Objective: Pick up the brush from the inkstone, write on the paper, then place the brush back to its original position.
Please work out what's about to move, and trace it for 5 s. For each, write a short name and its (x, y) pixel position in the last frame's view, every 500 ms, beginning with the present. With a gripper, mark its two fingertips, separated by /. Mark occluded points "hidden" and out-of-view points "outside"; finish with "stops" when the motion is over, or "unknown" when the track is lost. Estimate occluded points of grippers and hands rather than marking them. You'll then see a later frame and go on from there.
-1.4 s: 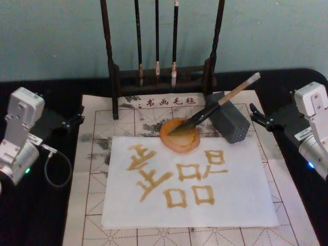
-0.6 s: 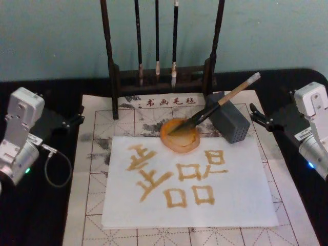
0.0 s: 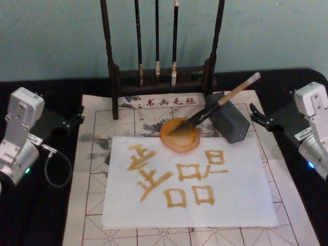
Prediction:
robot's right gripper: (252, 104)/(282, 88) (252, 104)/(282, 88) (254, 104)/(283, 89) (249, 100)/(275, 96) (244, 91)/(264, 99) (238, 85)/(256, 99) (230, 82)/(247, 97) (227, 80)/(243, 95) (226, 80)/(242, 97) stops

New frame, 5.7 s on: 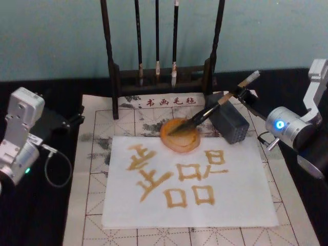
large calligraphy brush with wooden handle: (211, 108) (211, 107) (212, 105) (214, 100) (215, 101) (216, 107) (223, 110) (234, 116) (244, 130) (247, 141) (244, 145)
robot's right gripper: (233, 87)/(236, 91) (233, 88)/(236, 91) (233, 84)/(236, 87) (231, 75)/(235, 77) (229, 77)/(234, 77) (227, 86)/(232, 84) (232, 90)/(237, 88) (245, 95)/(250, 92) (257, 110)/(263, 107) (257, 125)/(263, 121) (252, 127)/(258, 123)

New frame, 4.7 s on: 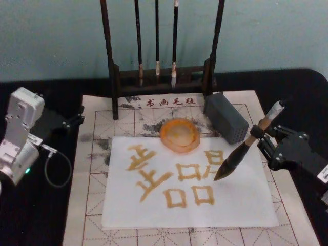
large calligraphy brush with wooden handle: (247, 144) (242, 145) (241, 148) (245, 148) (251, 148) (258, 147) (261, 140) (256, 124) (251, 108) (240, 96) (226, 94)
robot's right gripper: (255, 126)/(260, 122) (251, 128)/(256, 123) (249, 130)/(254, 125) (252, 131)/(257, 126) (261, 130)/(267, 126) (269, 129)/(274, 125) (273, 129)/(279, 125) (274, 116)/(280, 113) (269, 85)/(274, 83) (259, 71)/(263, 72) (246, 71)/(249, 74)

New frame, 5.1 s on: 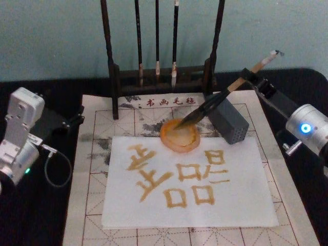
large calligraphy brush with wooden handle: (223, 94) (217, 100) (213, 105) (212, 107) stops
robot's right gripper: (244, 72)/(247, 75) (239, 81)/(241, 85) (237, 86)/(239, 90) (235, 87)/(237, 91) (234, 89)/(236, 93) (234, 89)/(237, 93) (233, 87)/(237, 94) (230, 83)/(240, 98) (229, 81)/(241, 100) (233, 85)/(246, 103) (237, 104)/(256, 113)

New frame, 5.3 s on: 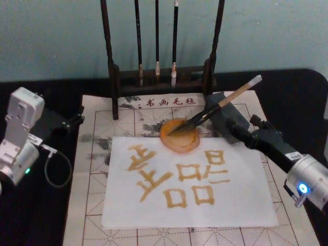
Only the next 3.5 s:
robot's right gripper: (229, 120)/(254, 117) (219, 139)/(247, 124) stops

